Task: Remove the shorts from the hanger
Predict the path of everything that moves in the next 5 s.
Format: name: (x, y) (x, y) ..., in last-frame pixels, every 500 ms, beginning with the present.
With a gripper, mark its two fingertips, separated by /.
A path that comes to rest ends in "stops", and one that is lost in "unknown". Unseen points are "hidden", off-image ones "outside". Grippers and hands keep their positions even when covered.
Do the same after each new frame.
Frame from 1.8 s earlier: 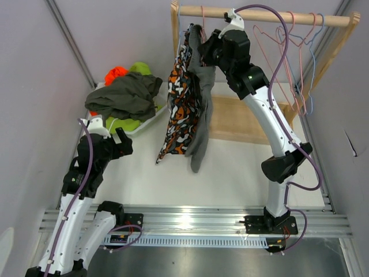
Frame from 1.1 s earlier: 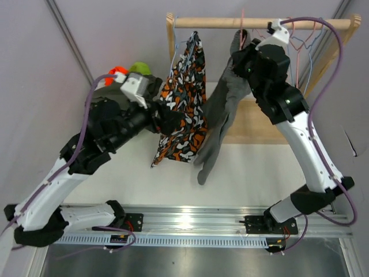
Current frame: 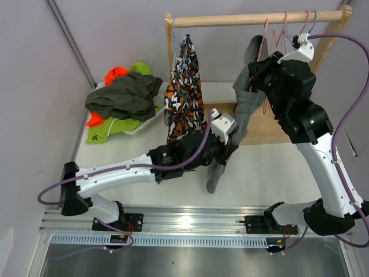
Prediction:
grey shorts: (241, 111) (230, 127) (237, 133) (235, 135) (229, 159) (230, 147) (220, 150) (219, 152) (179, 169) (126, 118) (125, 78)
orange camouflage shorts: (184, 113) (184, 113) (184, 113) (184, 113) (184, 113) (184, 113) (184, 113) (185, 113) (185, 111) (179, 107) (178, 104)
pink wire hanger: (257, 65) (251, 76) (255, 81) (255, 85) (257, 91) (263, 96) (272, 89) (259, 59) (257, 68) (250, 58) (249, 63)
robot's left gripper: (238, 146)/(238, 146) (220, 171)/(220, 171) (239, 183)/(239, 183) (231, 187)/(231, 187) (230, 209)/(230, 209) (220, 193)/(220, 193) (218, 126)/(218, 126) (207, 183)/(207, 183) (165, 153)/(165, 153) (113, 74)/(113, 74) (94, 4)/(95, 4)
robot's right gripper: (253, 64)/(253, 64) (249, 77)/(249, 77) (252, 80)/(252, 80) (252, 85)/(252, 85) (253, 80)/(253, 80) (255, 83)/(255, 83) (272, 77)/(272, 77) (254, 43)/(254, 43) (251, 62)/(251, 62) (240, 101)/(255, 113) (235, 130)/(250, 140)

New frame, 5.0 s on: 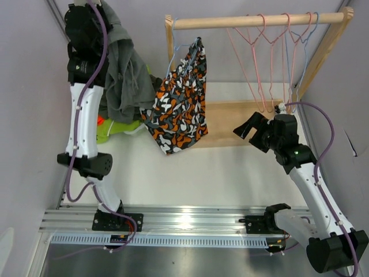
grey shorts: (126, 74) (133, 93) (130, 94) (127, 93) stops
orange camouflage shorts: (178, 104) (178, 104) (178, 105) (178, 105) (178, 105) (178, 107) (180, 105) (188, 99) (193, 105) (196, 118) (204, 132)
pink wire hanger: (249, 63) (253, 63) (247, 55) (236, 41) (231, 41) (235, 50) (255, 66) (255, 61) (248, 61) (249, 60) (251, 59)
blue wire hanger: (178, 63) (178, 63) (178, 63) (178, 63) (178, 63) (178, 65) (180, 61) (188, 49) (198, 49) (203, 58) (206, 67)
robot's left gripper: (94, 4)/(94, 4) (113, 80)/(132, 76) (106, 97)/(129, 91) (109, 140)/(130, 137) (110, 138)/(132, 135) (110, 138)/(132, 135) (122, 137)/(143, 137) (156, 121)/(175, 131) (191, 128)/(191, 128) (189, 161)/(189, 161) (201, 175)/(201, 175)
robot's right gripper: (235, 131)/(250, 140) (230, 122)/(244, 128) (186, 91)/(203, 91) (160, 63)/(180, 65) (153, 65)/(174, 66) (156, 70)/(161, 70) (163, 70)/(164, 70) (171, 65)/(172, 65) (182, 67)/(182, 67) (186, 71)/(187, 71) (191, 80)/(191, 80)

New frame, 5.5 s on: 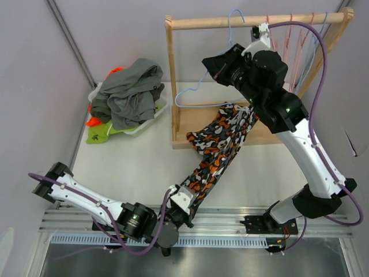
orange camouflage shorts: (218, 149) (208, 150) (195, 155) (190, 155) (154, 129) (124, 97) (128, 92) (130, 104) stops
pink wire hanger: (268, 62) (262, 60) (260, 60) (257, 63) (260, 64) (259, 65) (261, 63) (260, 64) (260, 65) (258, 67) (256, 67)
blue wire hanger: (218, 75) (218, 92) (211, 90) (206, 64) (207, 67) (211, 67) (220, 66) (214, 67) (210, 69) (211, 68) (209, 66)
robot's left gripper: (203, 197)/(203, 197) (190, 152)/(190, 152) (181, 129)/(181, 129) (162, 143)/(162, 143) (129, 104)/(129, 104) outside (121, 23)/(121, 23) (125, 83)/(126, 82) (105, 80)/(123, 70) (87, 109)/(110, 103) (111, 143)/(131, 143)
robot's right gripper: (207, 60)/(207, 60) (203, 92)/(203, 92) (211, 74)/(211, 74) (198, 64)/(198, 65) (204, 83)/(211, 95) (221, 122)/(230, 130) (217, 147)/(228, 154) (222, 148)/(232, 153) (235, 154)/(245, 158) (246, 153)/(259, 152) (258, 157)/(273, 157)

